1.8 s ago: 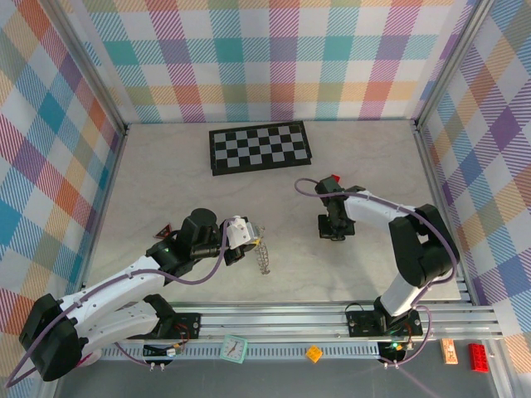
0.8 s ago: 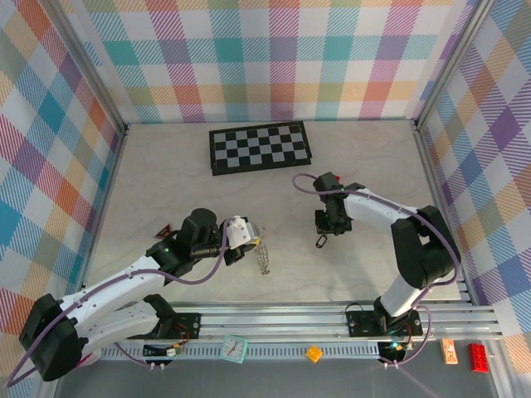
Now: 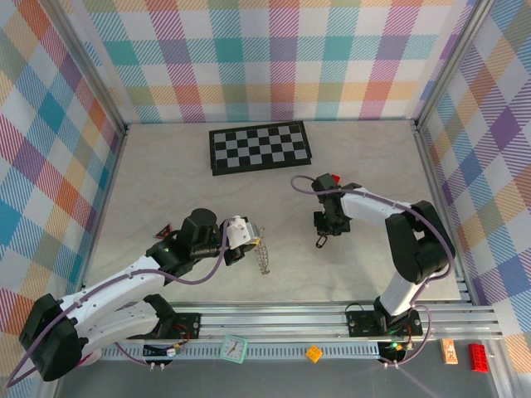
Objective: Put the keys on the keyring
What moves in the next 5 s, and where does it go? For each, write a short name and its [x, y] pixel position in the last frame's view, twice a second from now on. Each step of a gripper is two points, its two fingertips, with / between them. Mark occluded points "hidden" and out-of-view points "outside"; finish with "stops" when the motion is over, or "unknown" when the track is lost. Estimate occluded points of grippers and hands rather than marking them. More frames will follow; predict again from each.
key with black tag: [323, 239] [316, 230] [308, 224] [296, 230] [301, 243] [302, 246] [303, 248] [303, 246] [302, 239] [295, 234] [281, 234]
robot's right gripper: [323, 233]/[328, 233] [325, 228]/[325, 228] [311, 217]/[311, 217] [298, 221]/[298, 221] [303, 238]/[303, 238] [303, 241]/[304, 241] [304, 242]/[306, 241] [305, 242]/[305, 242] [298, 225]/[298, 225] [286, 229]/[286, 229] [274, 238]/[274, 238]

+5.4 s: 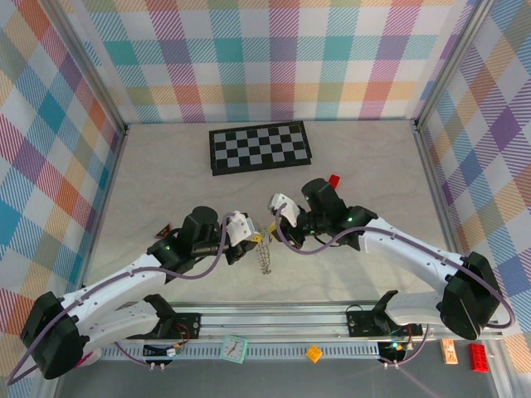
key with black tag: [270, 235] [270, 238] [272, 242] [274, 246] stops
robot's right gripper: [269, 232]/[269, 232] [271, 230]/[271, 229] [271, 234]/[272, 234] [272, 241]/[272, 240] [270, 240]/[270, 239] [271, 240]/[271, 239] [271, 239]/[271, 238] [271, 241]/[271, 240] [271, 243]/[271, 243] stops

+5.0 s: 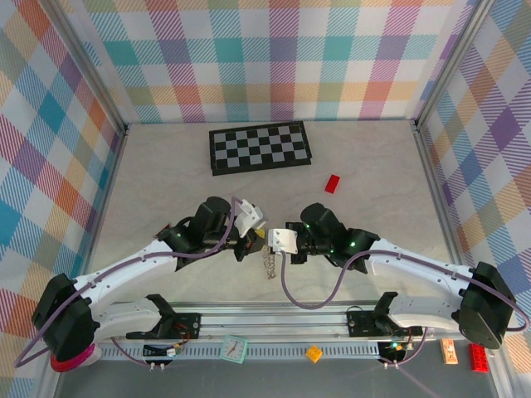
robot's right gripper: [270, 245]/[270, 245] [272, 253]/[272, 239] [289, 243]/[293, 229] [282, 241]/[283, 230] [278, 242]/[278, 237] [275, 240]/[275, 237] [276, 240]/[276, 239] [274, 244]/[274, 244] [274, 244]/[274, 244] [274, 247]/[275, 241] [279, 245]/[279, 237]

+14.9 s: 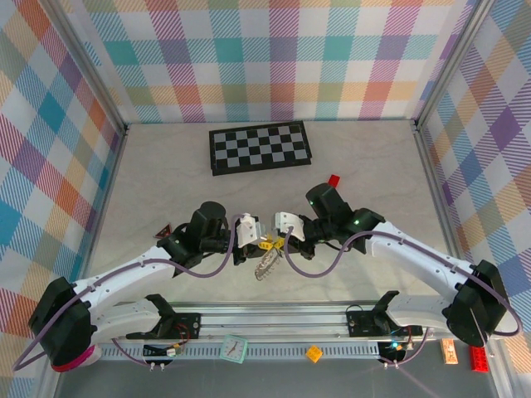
robot's right gripper: [276, 246]/[276, 246] [280, 249]/[281, 239] [289, 252]/[293, 241] [283, 249]/[287, 238] [279, 246]/[282, 238] [277, 249]/[281, 235] [276, 244]/[279, 234] [278, 239]/[278, 239] [278, 245]/[278, 245] stops

